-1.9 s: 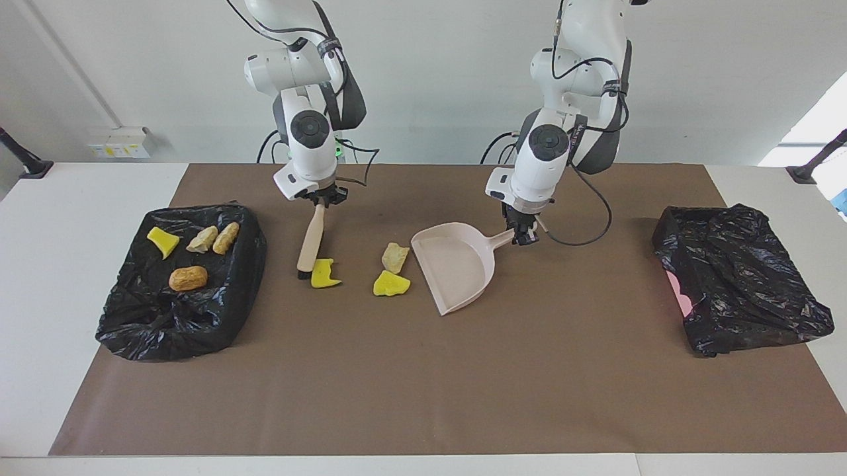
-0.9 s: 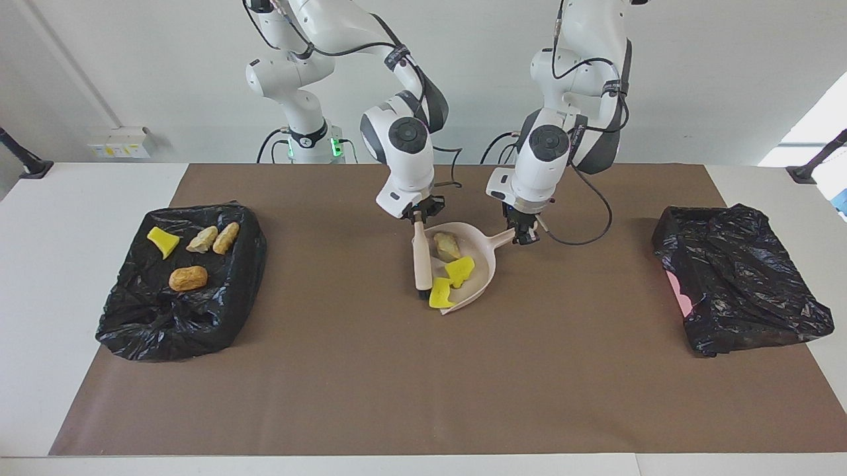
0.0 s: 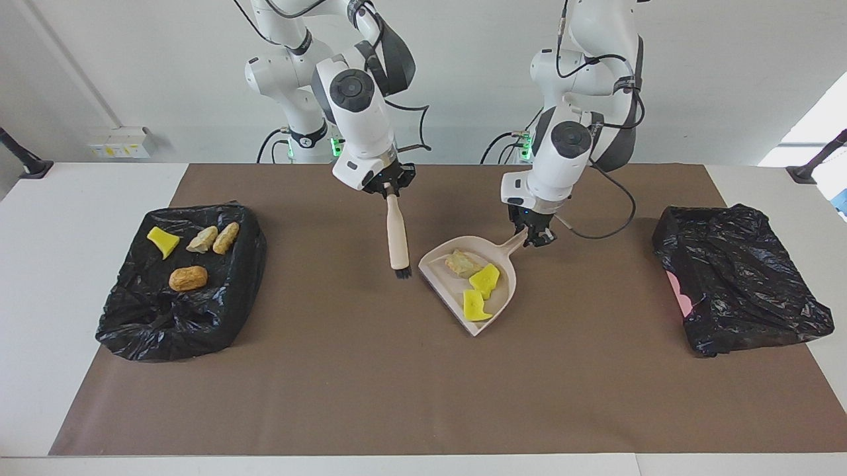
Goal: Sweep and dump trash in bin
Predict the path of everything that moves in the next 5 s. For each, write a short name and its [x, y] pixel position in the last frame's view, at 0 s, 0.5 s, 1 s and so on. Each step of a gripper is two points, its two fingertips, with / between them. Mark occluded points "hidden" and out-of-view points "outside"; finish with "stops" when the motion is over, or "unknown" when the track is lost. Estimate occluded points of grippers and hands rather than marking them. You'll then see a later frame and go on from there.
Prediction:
beige hand brush: [396, 231] [411, 215] [443, 208] [454, 206] [451, 203] [448, 199] stops
pale pink dustpan: [471, 279] [555, 287] [681, 272] [760, 256] [783, 239] [792, 233] [803, 234] [800, 241] [764, 251] [712, 278] [626, 309]
notched yellow sponge piece: [475, 305] [573, 315] [709, 300] [790, 281] [803, 264] [780, 264] [761, 274] [766, 278] hidden [766, 278] [766, 278]
yellow sponge piece: [484, 279] [566, 283] [685, 268] [764, 250] [789, 233] [780, 231] [764, 238] [735, 248] hidden [728, 255] [728, 255]
tan bread-like scrap: [462, 263] [537, 273] [648, 264] [723, 248] [746, 233] [739, 236] [732, 245] [738, 244] hidden [738, 245] [738, 245]
robot's left gripper: [518, 237]/[526, 245] [584, 232]/[595, 239] [685, 209]/[700, 213] [761, 190]/[777, 193] [815, 179]/[831, 184] outside outside outside [837, 190]/outside [747, 210]/[764, 216] [626, 234]/[641, 237]
robot's right gripper: [387, 196]/[397, 194] [401, 179]/[410, 178] [439, 173]/[448, 172] [447, 178]/[455, 178] [436, 174]/[462, 173] [410, 166]/[447, 164] [366, 169]/[408, 163] [290, 175]/[337, 168] [212, 176]/[262, 173] [165, 186]/[215, 188] [168, 177]/[215, 182]

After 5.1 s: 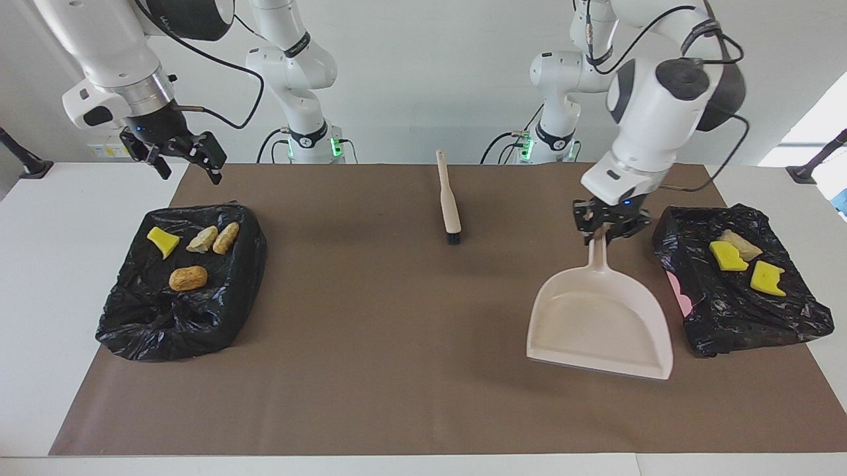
pale pink dustpan: [600, 315] [483, 327] [447, 320] stops
robot's left gripper: [585, 243]/[600, 245] [471, 262]/[484, 264] [448, 261]/[460, 262] [441, 260]/[453, 261] [446, 263]/[474, 264] [521, 252]/[558, 249] [589, 236]/[628, 235] [631, 225]/[671, 225] [659, 187]/[704, 187] [669, 161]/[717, 160] [666, 155]/[713, 153]

